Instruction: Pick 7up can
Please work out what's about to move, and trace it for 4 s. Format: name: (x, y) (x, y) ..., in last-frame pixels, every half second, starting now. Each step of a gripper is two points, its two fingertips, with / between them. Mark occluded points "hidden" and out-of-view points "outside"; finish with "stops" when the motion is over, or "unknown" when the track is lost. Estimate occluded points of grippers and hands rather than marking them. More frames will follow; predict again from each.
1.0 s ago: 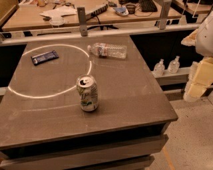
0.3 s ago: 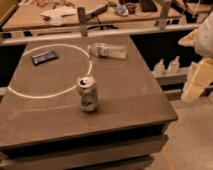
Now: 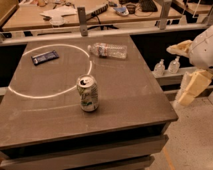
green and silver 7up can: (88, 93) (88, 93) (88, 93) (88, 93) (88, 93) (88, 93) (88, 93) (84, 90) (83, 82)
robot gripper: (167, 49)/(175, 106) (149, 52)/(161, 109) (141, 50)/(152, 107) (133, 54)/(141, 109) (113, 63)/(118, 116) (98, 69)/(103, 117) (86, 74)/(88, 116) (81, 74)/(77, 104) (80, 69)/(73, 93)

